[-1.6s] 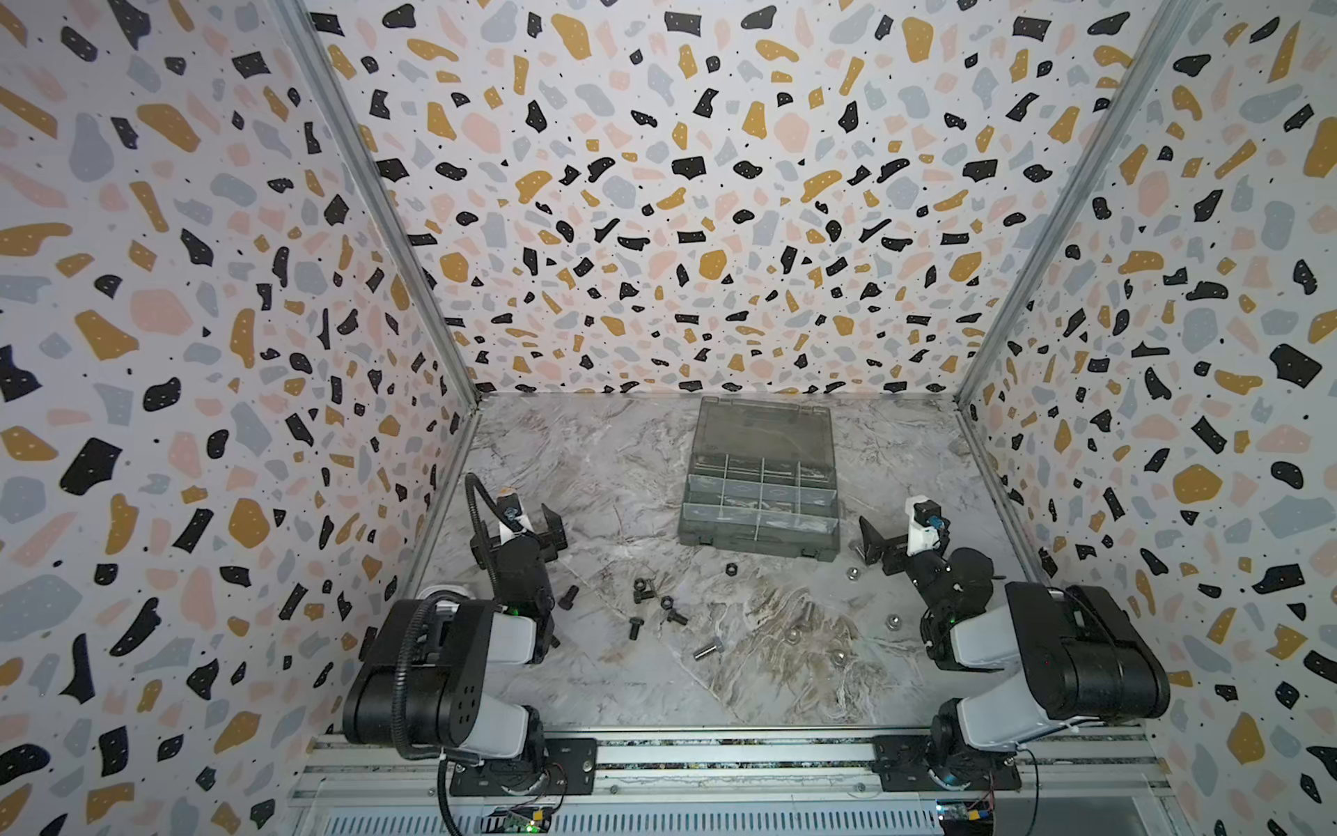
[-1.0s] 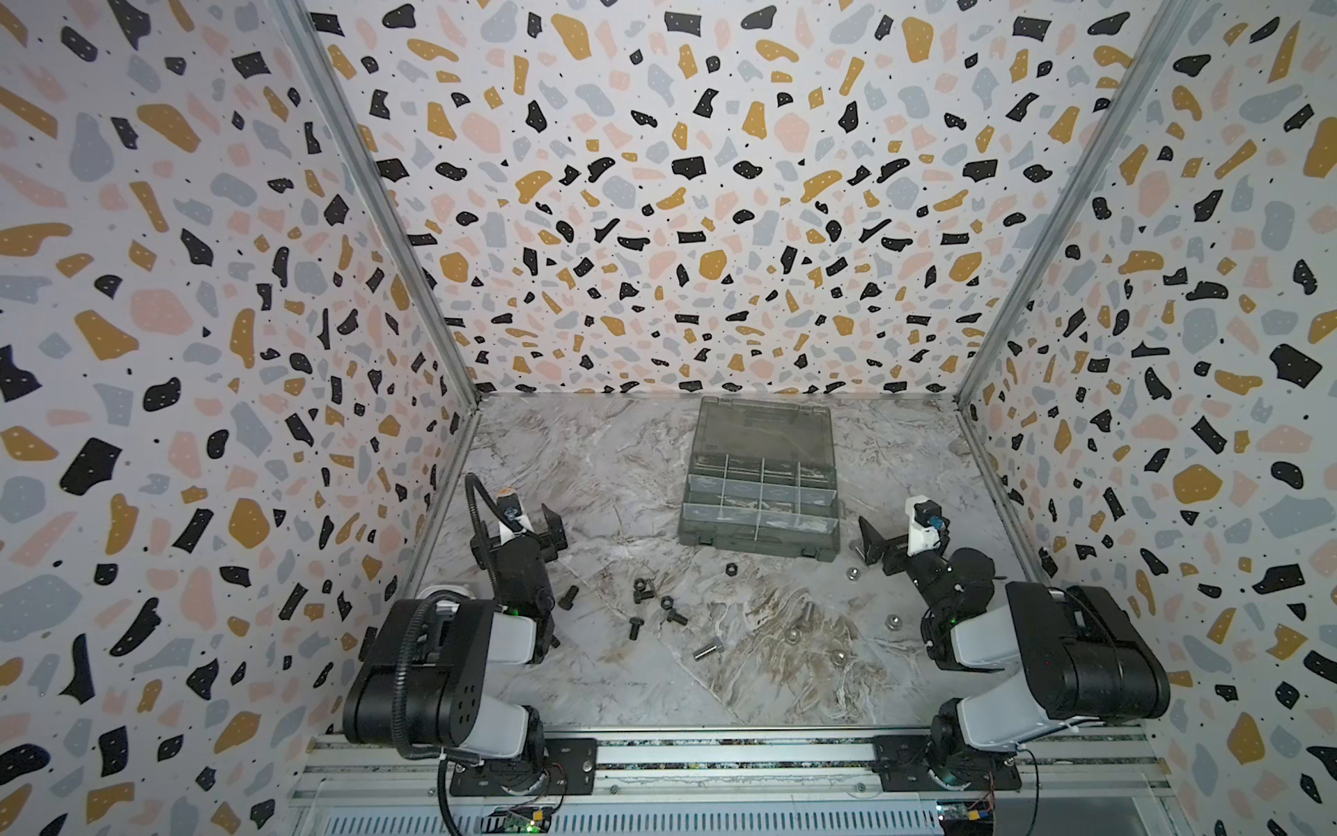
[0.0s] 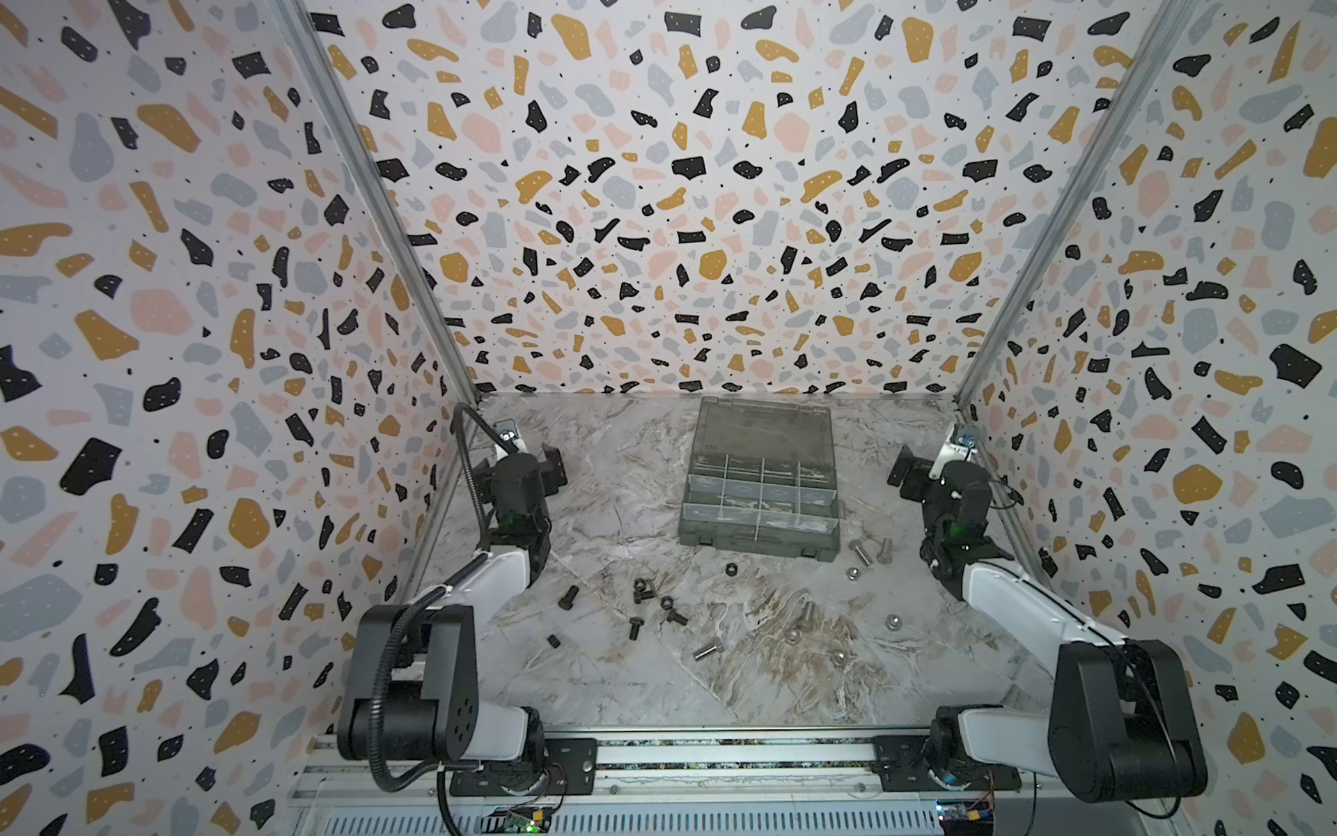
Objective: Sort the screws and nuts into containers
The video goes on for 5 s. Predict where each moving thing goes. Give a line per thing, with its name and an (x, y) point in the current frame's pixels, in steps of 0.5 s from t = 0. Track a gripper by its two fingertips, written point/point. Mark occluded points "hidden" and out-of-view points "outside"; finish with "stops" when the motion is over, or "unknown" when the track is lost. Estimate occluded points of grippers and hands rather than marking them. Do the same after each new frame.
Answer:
silver bolt: (886, 550) (886, 550) (886, 550) (886, 550) (886, 550) (886, 550) (873, 523) (854, 495) (823, 504) hidden hidden
robot's left gripper: (487, 456)/(540, 443) (569, 419)/(622, 406) (654, 454)/(700, 455) (681, 471)/(727, 481) (684, 480)/(731, 493) (681, 481)/(729, 495) (674, 480)/(723, 496) stops
robot's right gripper: (912, 446)/(965, 462) (885, 498)/(914, 515) (885, 526)/(908, 539) (879, 540)/(900, 552) (878, 539)/(896, 549) (884, 543)/(891, 546) (882, 522)/(889, 525) (848, 478)/(855, 480) (820, 494)/(827, 496) stops

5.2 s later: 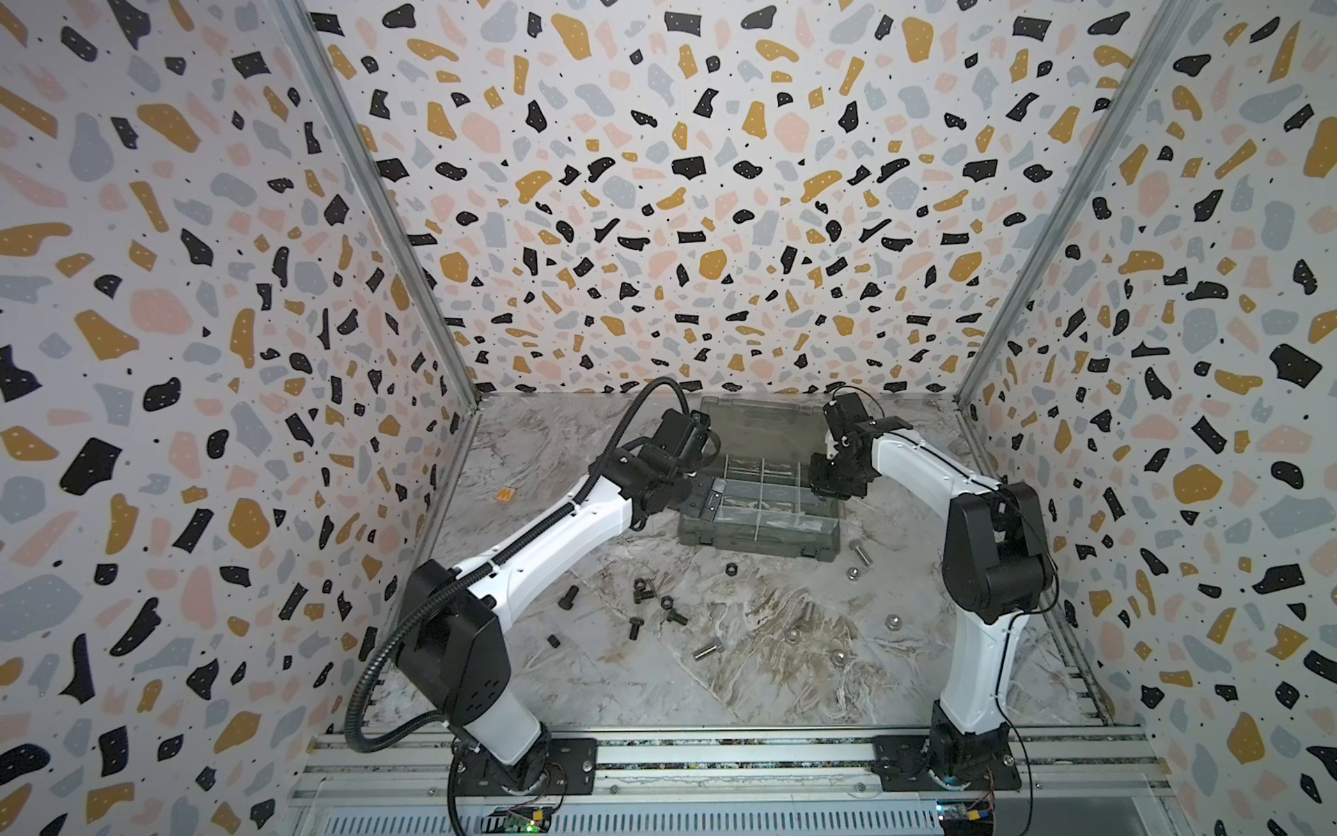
robot's left gripper: (666, 476)/(715, 494) (665, 476)/(714, 494) (661, 482)/(710, 500) (661, 480)/(710, 499) (658, 483)/(707, 502) (657, 483)/(706, 501) (658, 484)/(708, 502) (690, 479)/(738, 498) stops
robot's right gripper: (815, 488)/(821, 489) (814, 488)/(821, 490) (812, 496)/(819, 498) (816, 499)/(823, 500) (816, 505)/(823, 506) (808, 507)/(824, 511) (826, 516)/(845, 519) (848, 544)/(867, 549) (852, 548)/(870, 552) stops

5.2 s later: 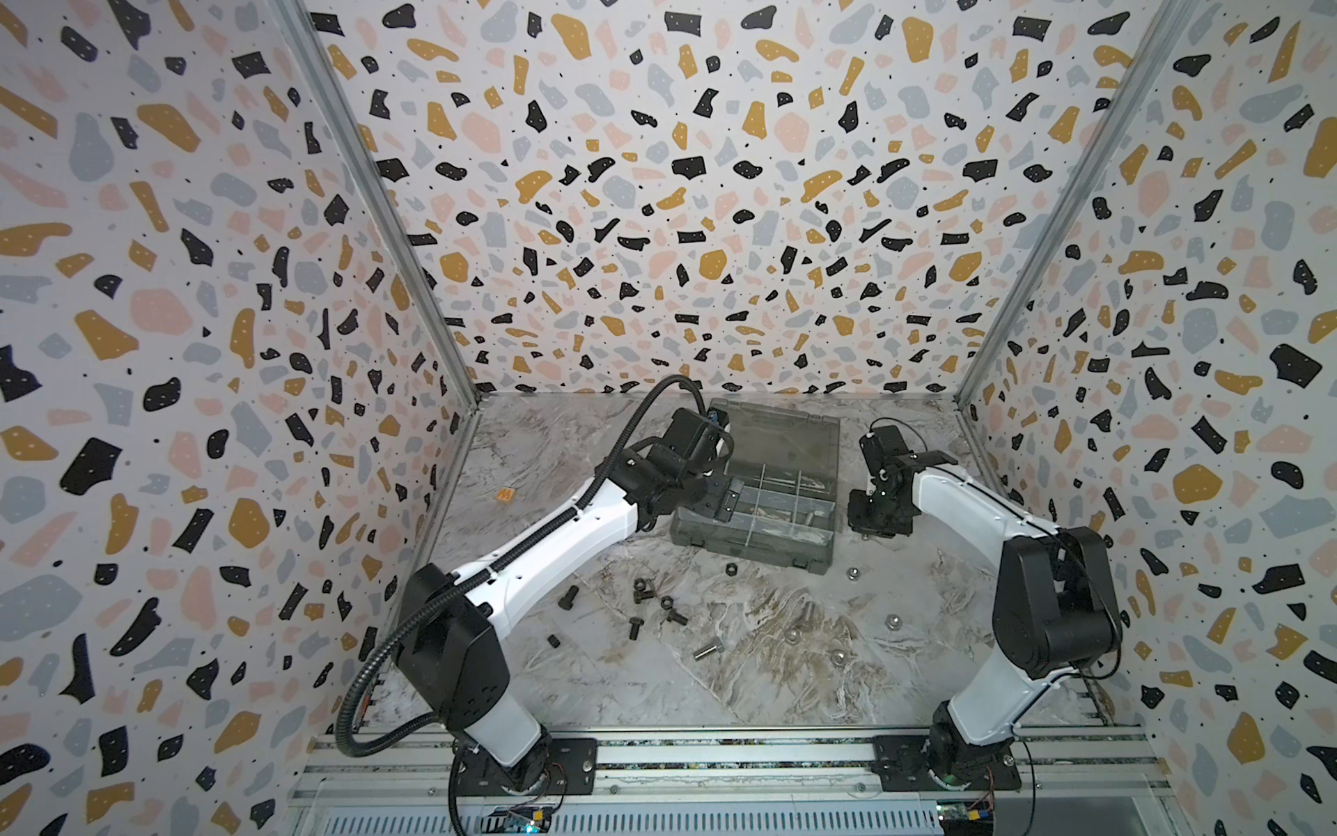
silver bolt: (861, 533) (829, 504) hidden hidden hidden hidden hidden hidden hidden hidden hidden
robot's left gripper: (686, 473)/(735, 493) (688, 481)/(735, 501) (717, 497)/(760, 522) (733, 510)/(771, 535) (730, 519)/(767, 544) (725, 517)/(764, 543) (684, 563)/(726, 585) (706, 577)/(747, 601) (706, 578)/(748, 604) (703, 579)/(746, 604) (715, 564)/(758, 592)
robot's right gripper: (861, 525)/(868, 526) (829, 495)/(836, 496) (816, 504)/(823, 506) (812, 505)/(819, 506) (812, 515)/(819, 516) (808, 512)/(823, 514) (791, 556)/(808, 556) (802, 607)/(820, 610) (802, 613)/(819, 616) (802, 613)/(809, 615) (795, 562)/(803, 563)

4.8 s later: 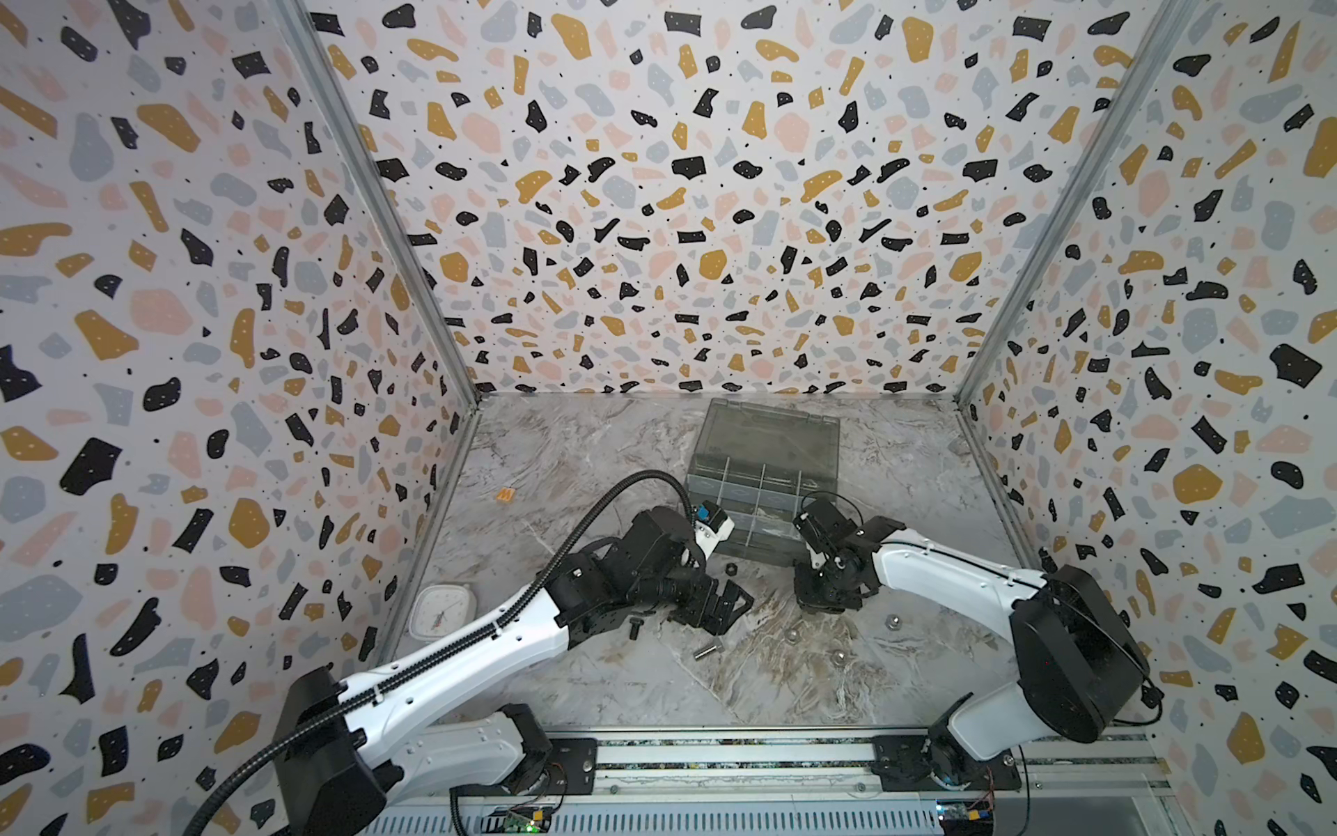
robot's left gripper: (709, 575)/(752, 601) (734, 541)/(777, 571) (750, 521)/(791, 554) (736, 510)/(776, 539) (719, 523)/(758, 550) (685, 600)/(722, 623) (690, 635)/(721, 658) (690, 635)/(718, 656) (708, 641)/(717, 647) (746, 598)/(754, 604) (713, 599)/(729, 611)
robot's right gripper: (802, 602)/(809, 603) (802, 526)/(809, 528) (813, 514)/(820, 516) (816, 508)/(822, 509) (806, 495)/(822, 499) (809, 516)/(829, 519) (823, 549)/(844, 552) (830, 558)/(851, 562) (835, 560)/(857, 564) (843, 549)/(864, 554) (844, 538)/(865, 543)

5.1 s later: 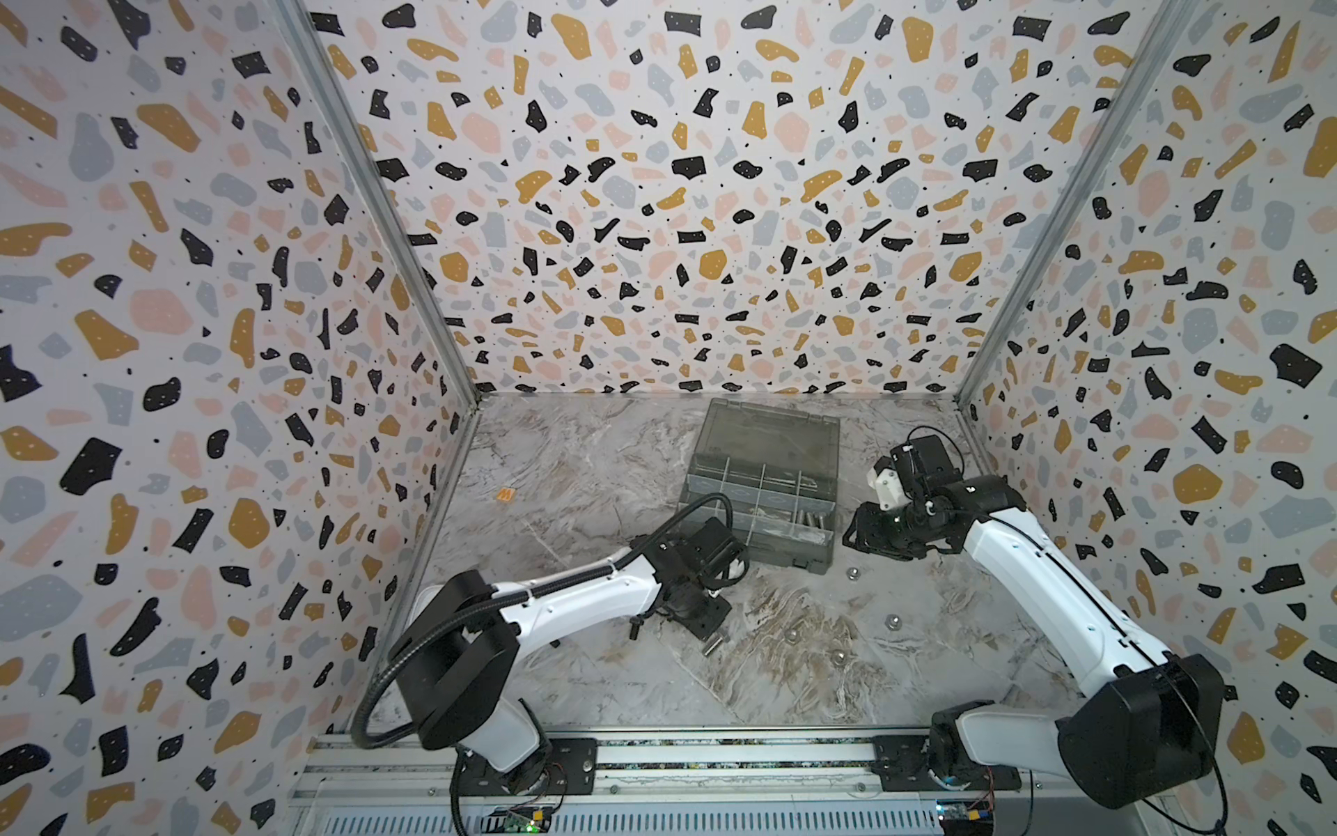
silver bolt: (714, 644) hidden hidden hidden hidden hidden hidden hidden hidden hidden (804, 518)
robot's left gripper: (699, 607)/(719, 623) (698, 630)/(720, 648) (703, 637)/(720, 651) (707, 640)/(717, 648) (717, 640)/(721, 643) (774, 544)/(777, 548) (793, 516)/(796, 518) (814, 517)/(817, 519) (819, 518)/(822, 520) (805, 506)/(828, 518) (754, 492)/(784, 509)
robot's right gripper: (843, 538)/(864, 544) (846, 543)/(867, 548) (852, 550)/(873, 555) (855, 552)/(877, 558) (858, 553)/(880, 558) (873, 545)/(894, 552) (875, 528)/(896, 537) (877, 524)/(898, 533) (884, 522)/(905, 530) (886, 522)/(907, 531) (882, 581)/(902, 590)

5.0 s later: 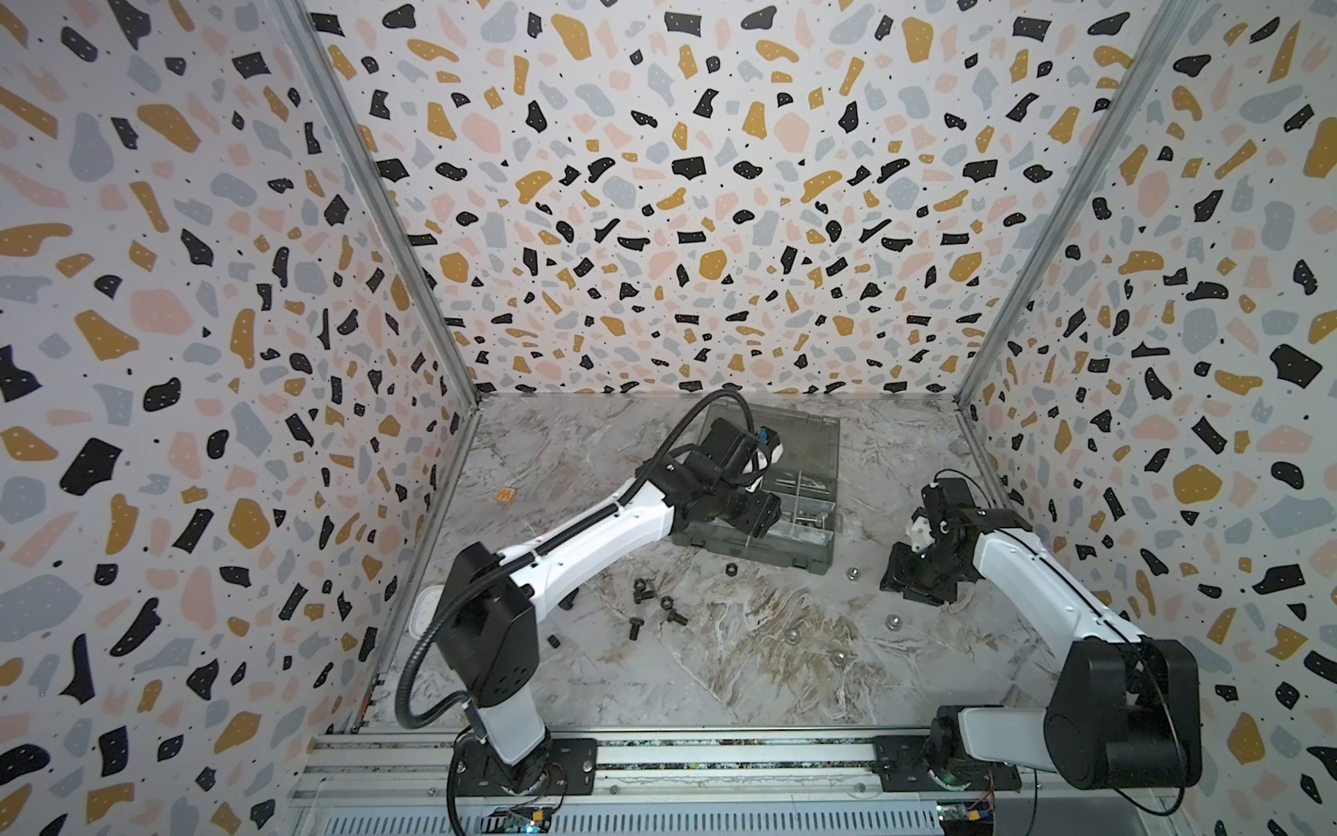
silver nut: (892, 621) (892, 621) (892, 621) (892, 621) (892, 621) (892, 621) (878, 590) hidden hidden hidden hidden
robot's left gripper: (747, 497)/(778, 514) (698, 517)/(733, 531) (696, 512)/(731, 526) (690, 514)/(725, 528) (691, 516)/(730, 535) (707, 532)/(745, 556) (713, 527)/(751, 551) (714, 509)/(753, 534) (706, 498)/(747, 520) (692, 491)/(734, 510) (692, 494)/(734, 512)
robot's right gripper: (881, 582)/(902, 591) (880, 600)/(902, 610) (887, 611)/(909, 622) (883, 610)/(903, 620) (879, 610)/(898, 619) (881, 612)/(893, 618) (872, 587)/(884, 593) (835, 513)/(846, 517) (787, 491)/(798, 494) (769, 491)/(783, 494) (813, 488)/(830, 492)

